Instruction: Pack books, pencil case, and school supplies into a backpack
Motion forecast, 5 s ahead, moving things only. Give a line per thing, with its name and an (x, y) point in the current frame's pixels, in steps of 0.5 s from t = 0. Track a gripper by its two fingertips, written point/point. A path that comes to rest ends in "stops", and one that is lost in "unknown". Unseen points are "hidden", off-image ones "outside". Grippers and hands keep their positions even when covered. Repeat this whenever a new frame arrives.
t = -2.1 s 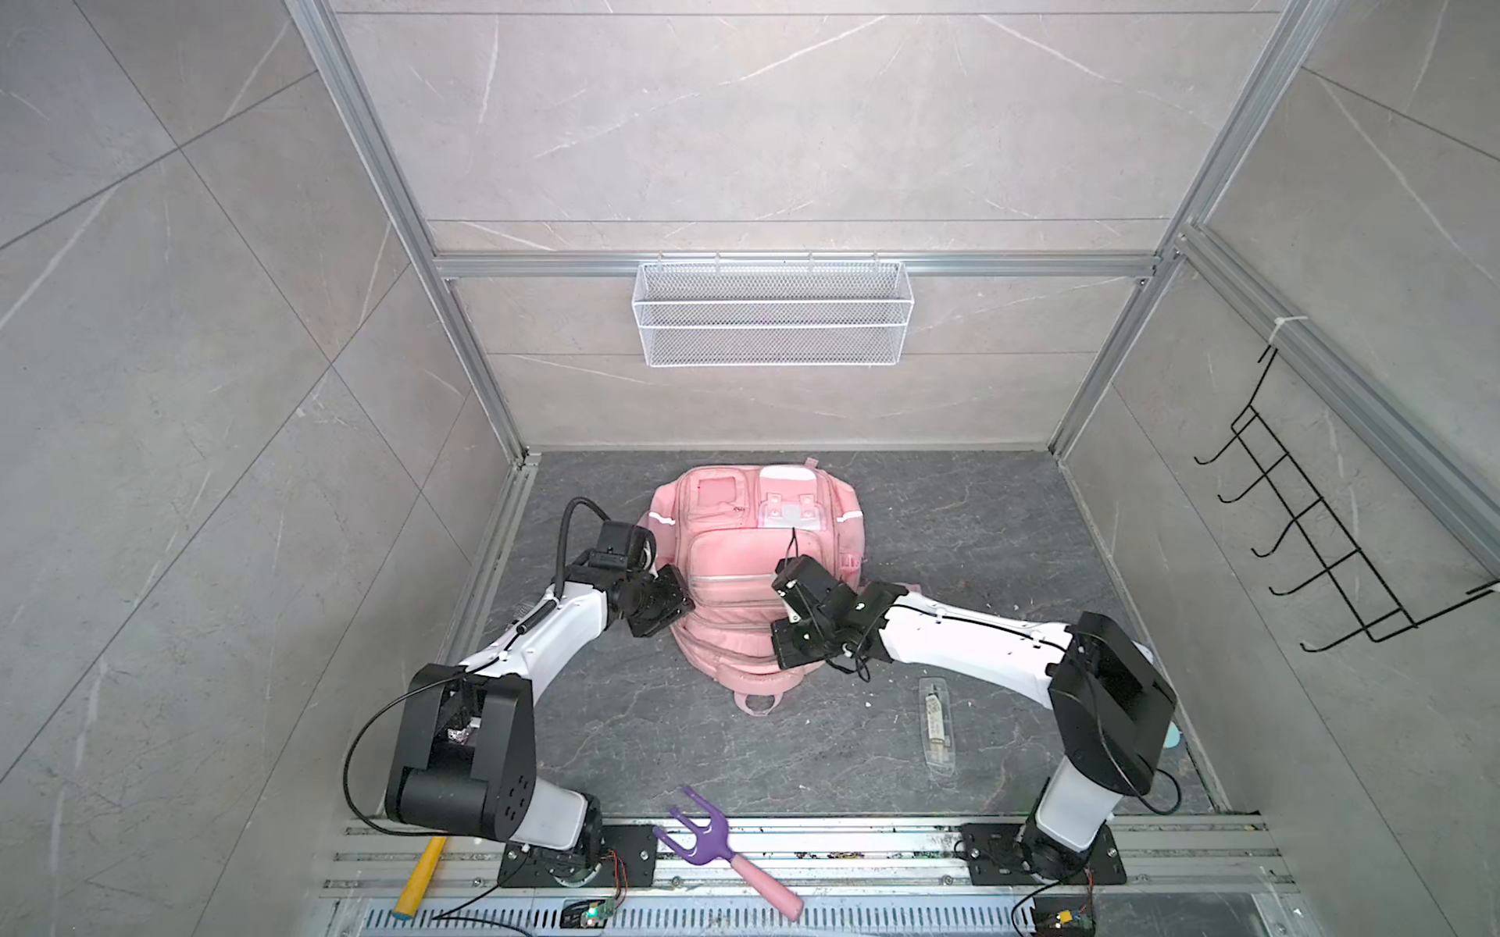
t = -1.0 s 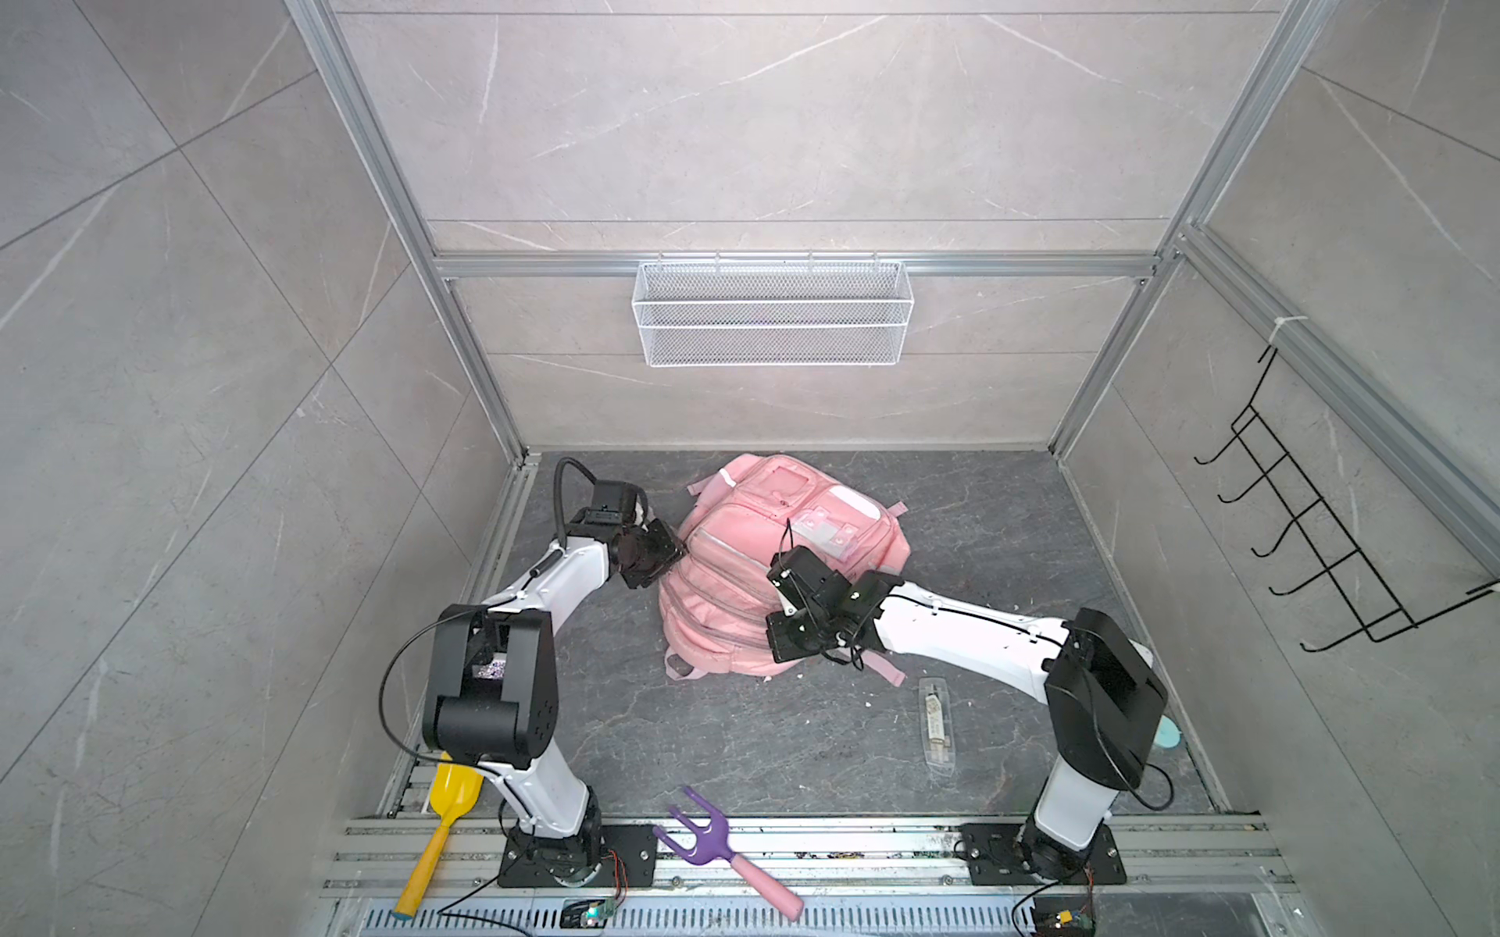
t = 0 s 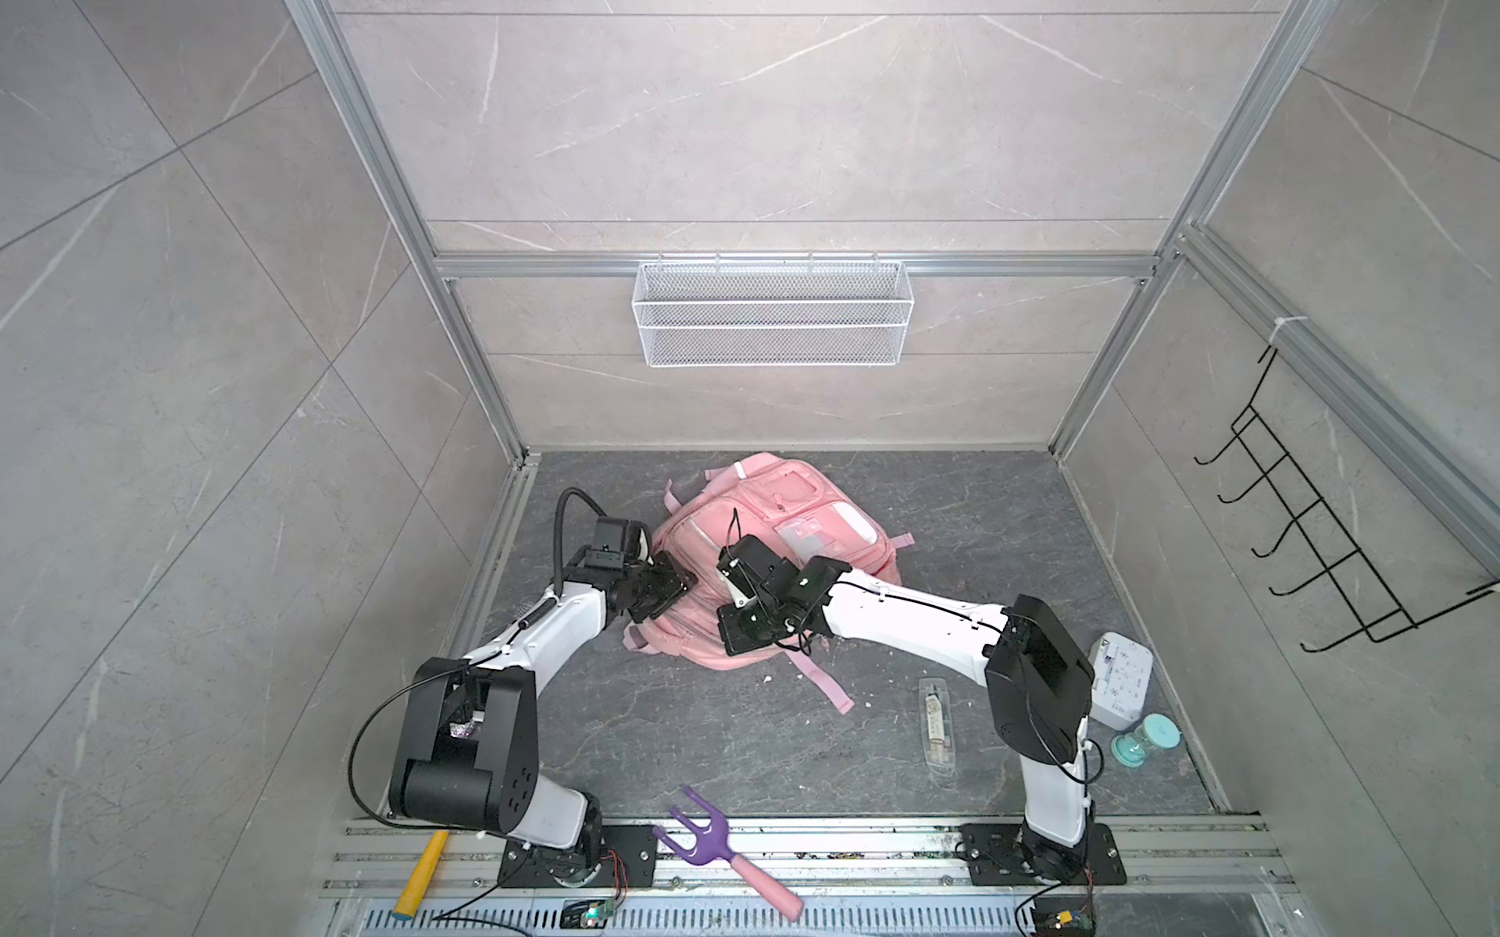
robot's right gripper: (725, 638)/(729, 637) (773, 636)/(776, 635) (826, 608)/(830, 608) (831, 610)/(848, 610) (766, 618)/(795, 614) (745, 610)/(775, 609) (746, 605)/(777, 603) (746, 637)/(775, 633) (760, 650)/(790, 643) (740, 637)/(767, 626) (752, 643)/(769, 635)

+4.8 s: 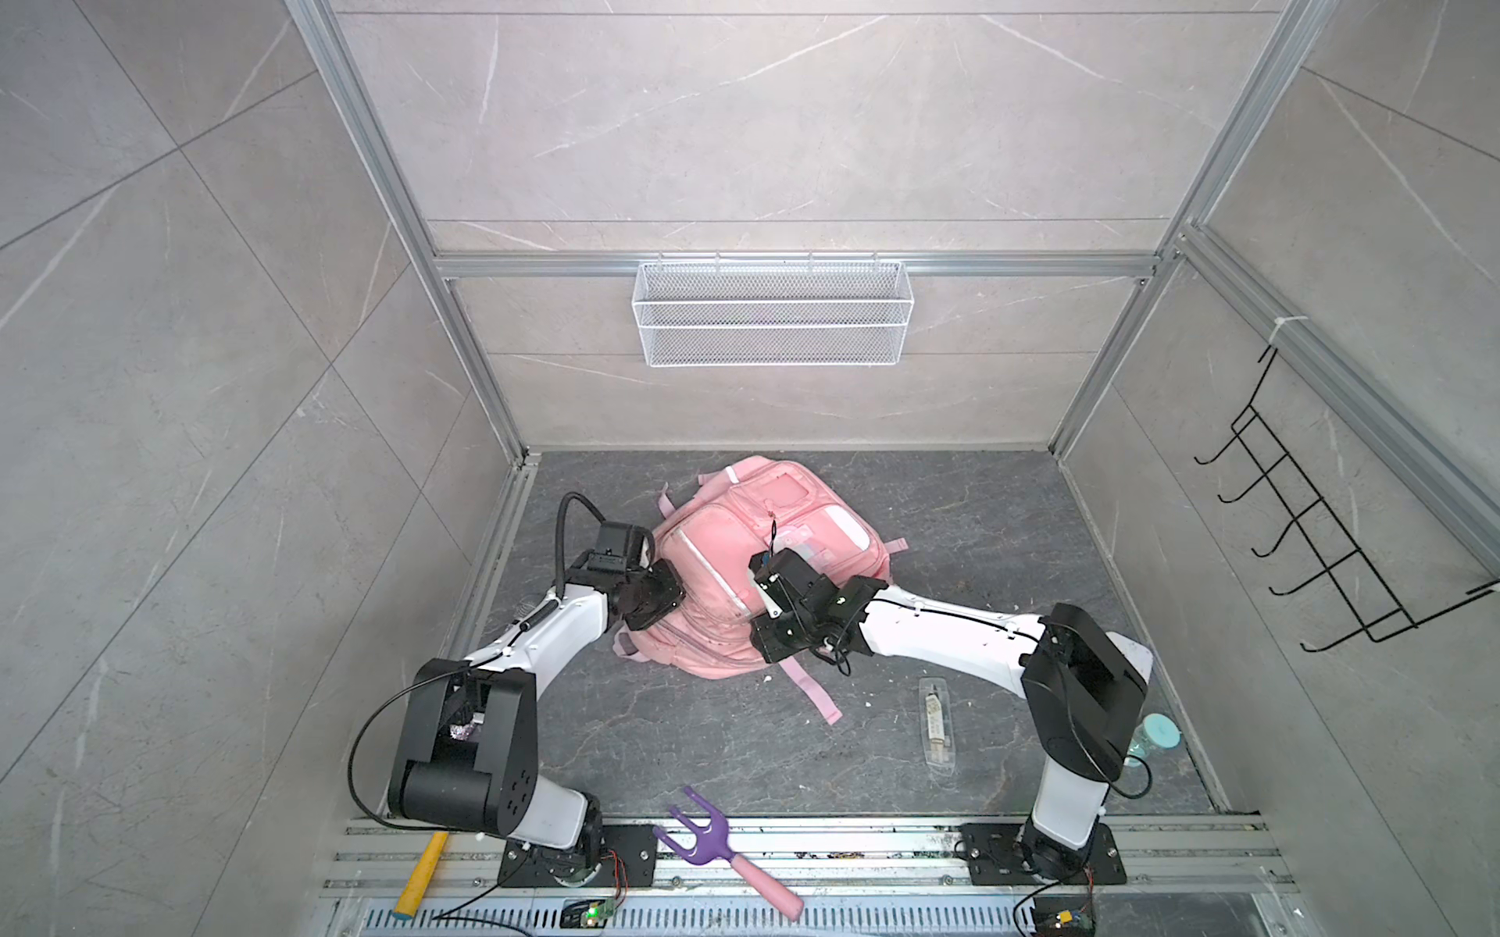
pink backpack: (755, 567) (759, 569) (763, 571) (767, 574) (791, 573) (821, 572) (823, 572) (823, 572) (809, 576) (782, 585) (776, 591)
robot's left gripper: (683, 597)/(683, 597) (683, 597)/(683, 597) (689, 599)/(689, 599) (689, 602)/(689, 602) (719, 613)/(719, 613) (785, 625)/(795, 621) (726, 550)/(745, 543) (753, 551)/(773, 546) (759, 549)/(761, 549) (715, 577)/(717, 576) (714, 576)/(715, 575)
robot's right gripper: (752, 641)/(774, 631) (759, 641)/(766, 637) (736, 648)/(741, 646) (705, 642)/(709, 640) (749, 638)/(752, 637) (824, 636)/(827, 636) (829, 642)/(833, 641) (827, 643)/(831, 642) (820, 648)/(824, 647) (771, 667)/(775, 666) (728, 666)/(732, 665)

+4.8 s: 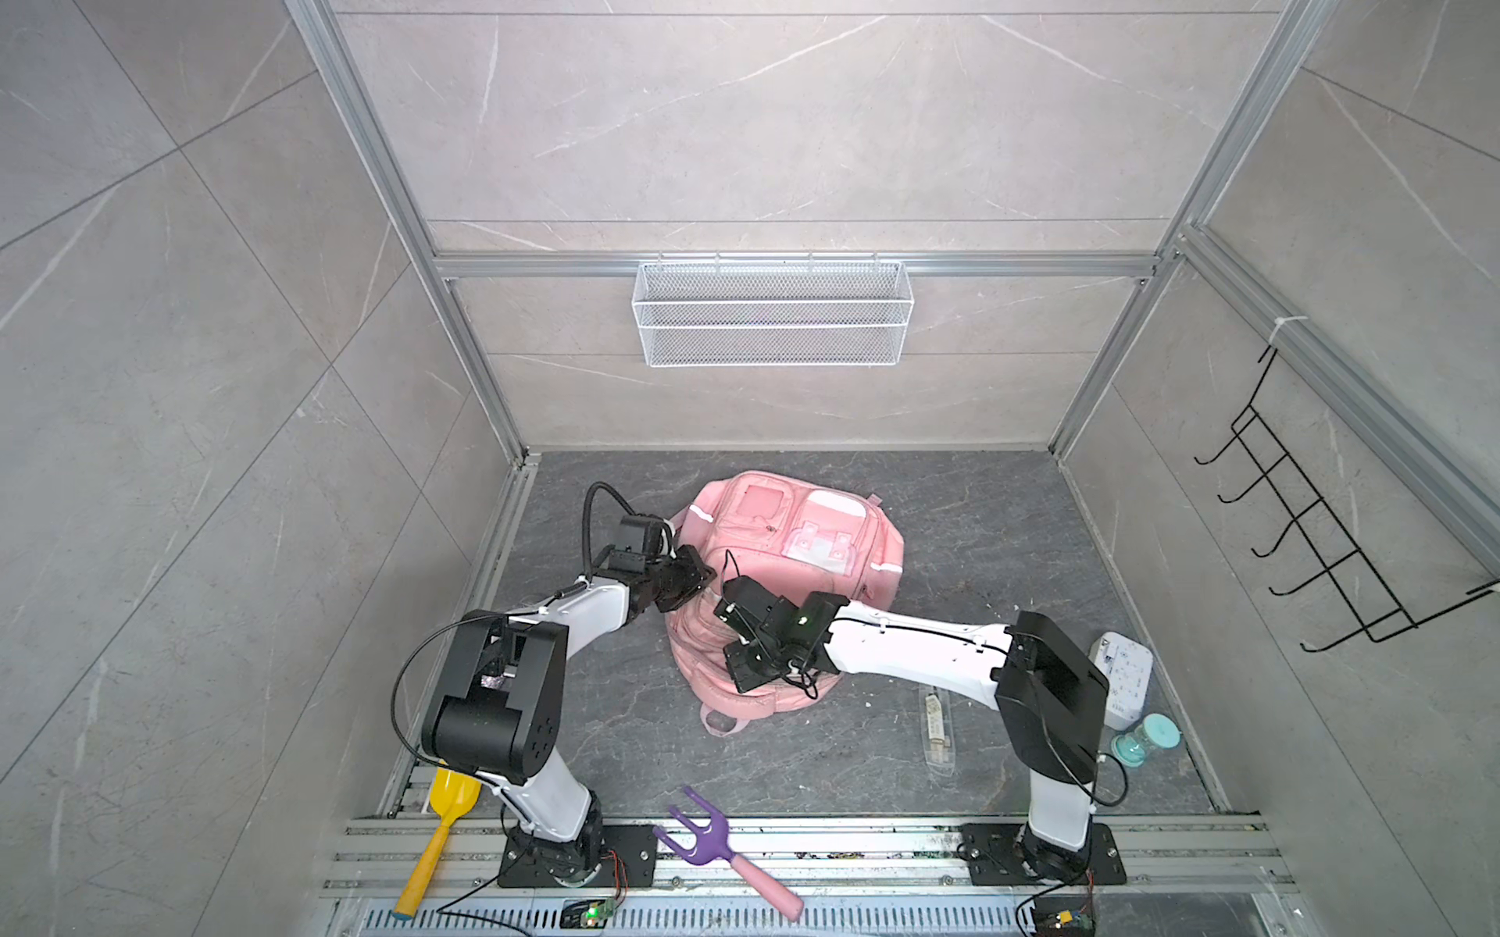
robot's left gripper: (715, 576)/(716, 576) (708, 584)/(709, 583) (699, 602)/(700, 601) (717, 604)/(718, 603) (720, 604)/(722, 603) (708, 579)/(722, 569) (710, 580)/(726, 569) (716, 570)/(733, 557) (722, 563)/(723, 562) (705, 579)/(706, 577) (693, 586)/(694, 584)
robot's right gripper: (739, 669)/(742, 668) (727, 671)/(731, 669) (760, 644)/(764, 643) (758, 674)/(761, 673) (737, 672)/(740, 670) (770, 664)/(773, 663) (790, 661)/(794, 661) (790, 657)/(793, 656) (780, 662)/(783, 661) (755, 673)/(759, 672) (709, 662)/(712, 661)

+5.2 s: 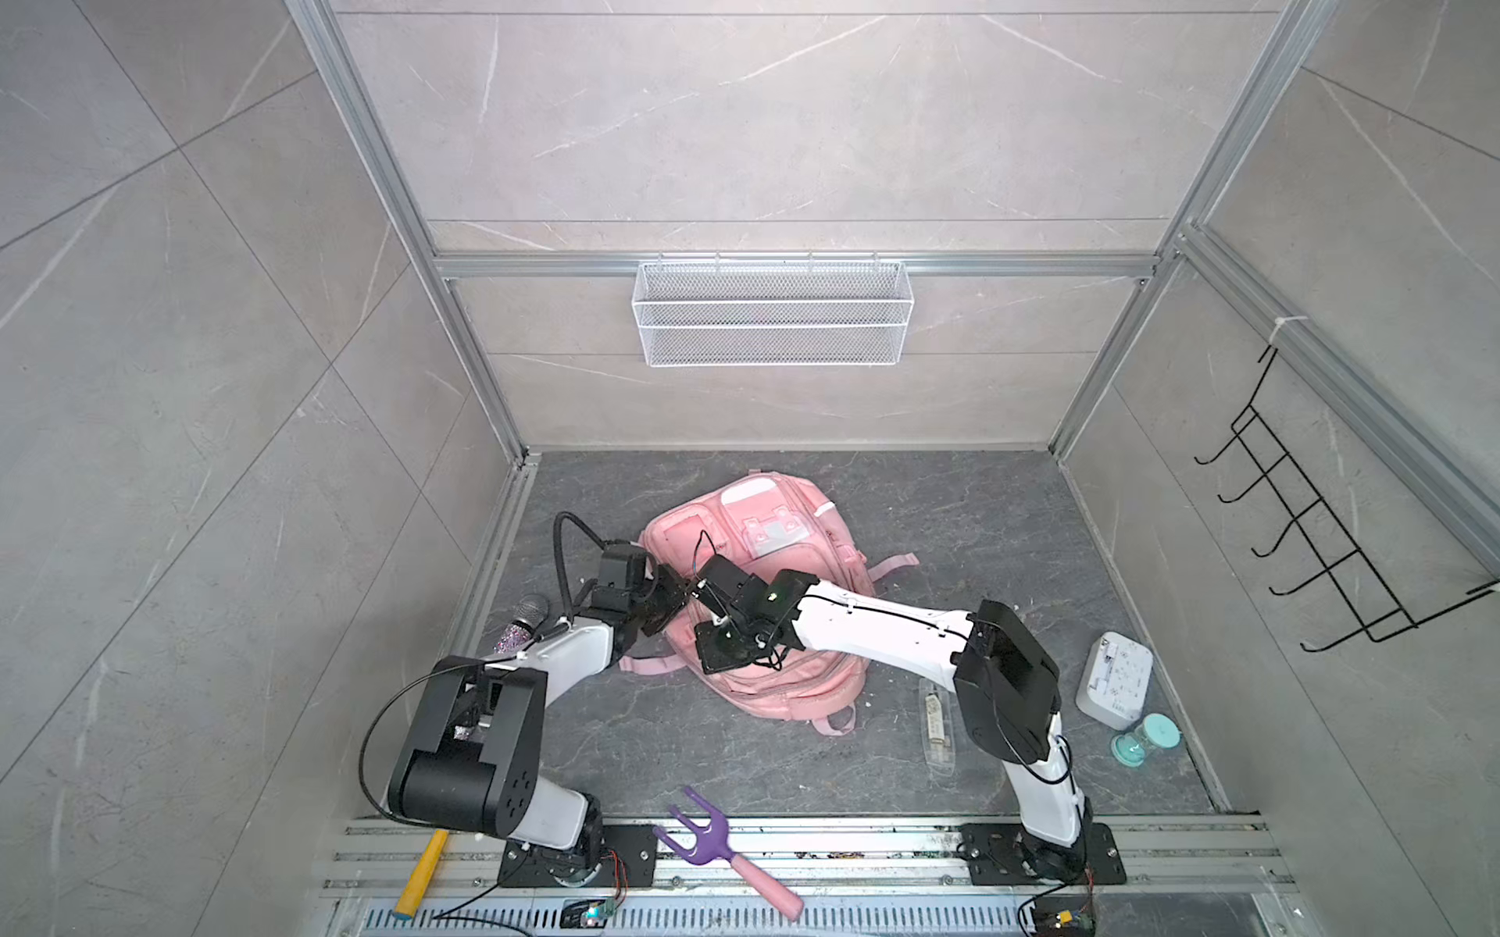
robot's left gripper: (690, 590)/(691, 588) (690, 589)/(691, 587) (687, 595)/(696, 586) (682, 586)/(715, 570) (794, 604)/(833, 608) (875, 648)/(914, 665) (906, 710)/(945, 736) (906, 710)/(958, 745) (912, 709)/(962, 746) (889, 698)/(928, 730) (892, 697)/(925, 723)
robot's right gripper: (709, 657)/(712, 656) (708, 653)/(738, 649) (807, 635)/(846, 632) (858, 631)/(904, 633) (923, 641)/(967, 657) (973, 627)/(1007, 659) stops

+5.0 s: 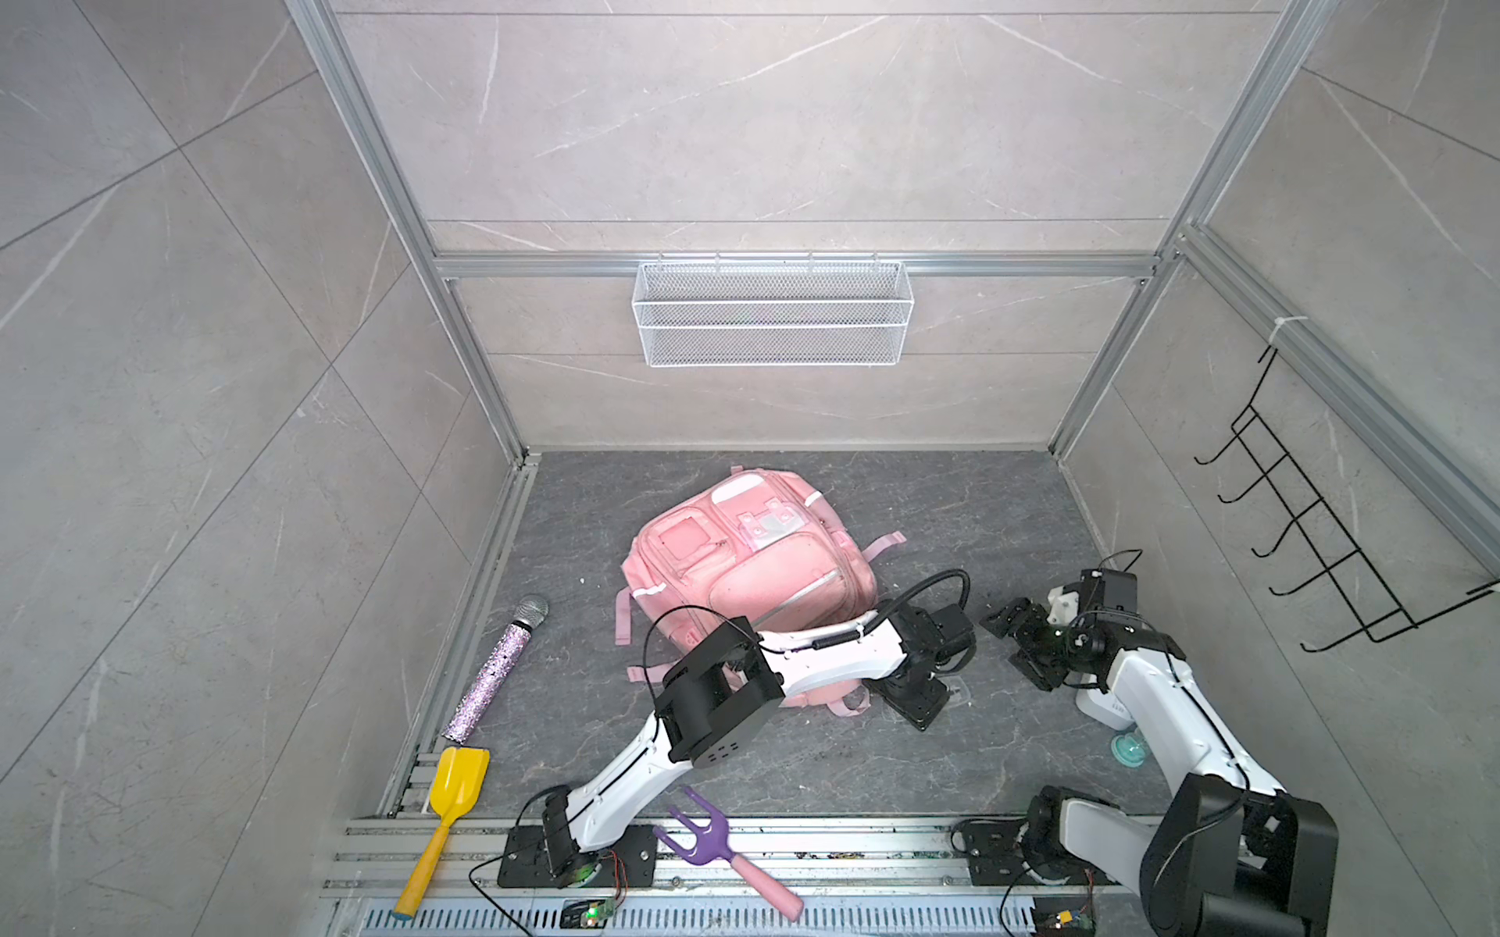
small clear plastic case: hidden hidden hidden hidden (920, 664) (922, 663) (923, 663) (924, 659) (928, 637) (929, 626) (930, 617)
robot's left gripper: (893, 697)/(925, 723) (894, 698)/(922, 727) (896, 701)/(916, 725) (890, 690)/(911, 703) (899, 690)/(920, 698) (901, 690)/(922, 697) (902, 691)/(924, 697) (895, 686)/(937, 698) (882, 646)/(926, 661) (777, 598)/(816, 608) (791, 621)/(822, 642)
robot's right gripper: (982, 622)/(1010, 657) (982, 622)/(1010, 657) (985, 623)/(1013, 658) (968, 627)/(994, 661) (927, 660)/(952, 690) (918, 661)/(934, 681) (918, 665)/(925, 674) (920, 663)/(926, 671) (927, 628)/(934, 636) (935, 606)/(942, 614) (927, 608)/(934, 615)

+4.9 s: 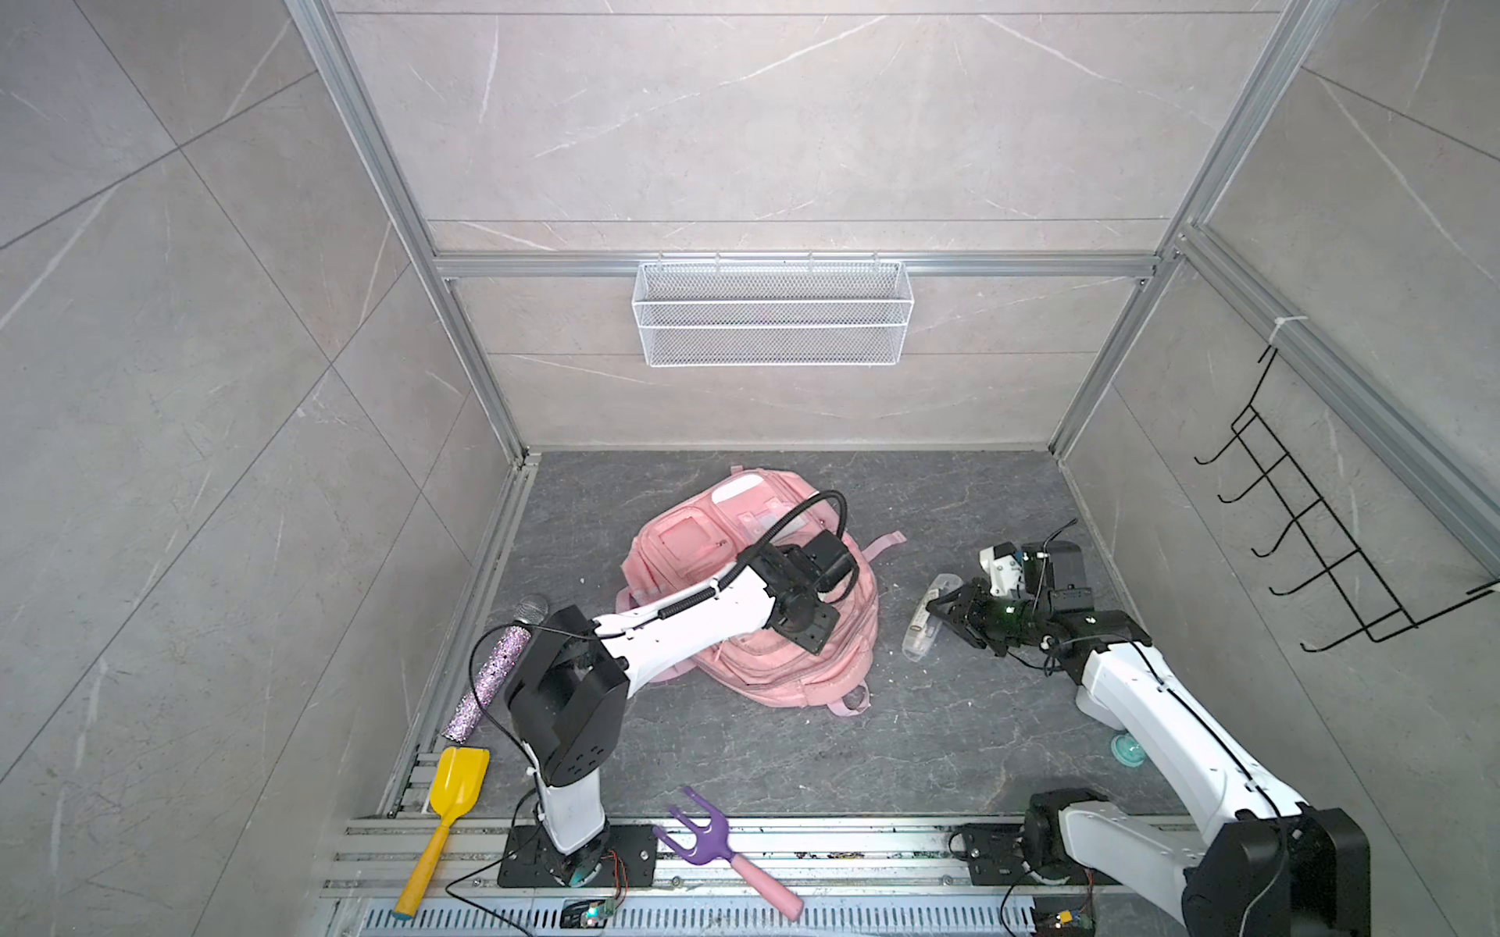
small clear plastic case: (930, 616) (926, 618) (909, 621) (865, 621) (811, 588) hidden hidden hidden hidden hidden hidden
robot's left gripper: (785, 615)/(818, 635) (788, 623)/(804, 636) (797, 618)/(798, 619) (796, 582)/(797, 582) (799, 563)/(800, 563) (797, 548)/(798, 548) (792, 545)/(793, 545) (809, 543)/(810, 543) (834, 544)/(843, 545) (773, 556)/(804, 558) (744, 577)/(773, 576)
robot's right gripper: (928, 607)/(935, 614) (922, 609)/(929, 616) (906, 610)/(913, 616) (859, 613)/(866, 619) (805, 576)/(811, 582) (772, 542)/(775, 550) (760, 537)/(780, 559) (799, 561)/(826, 574) (855, 582)/(881, 593) (839, 625)/(866, 633) (781, 652)/(804, 653)

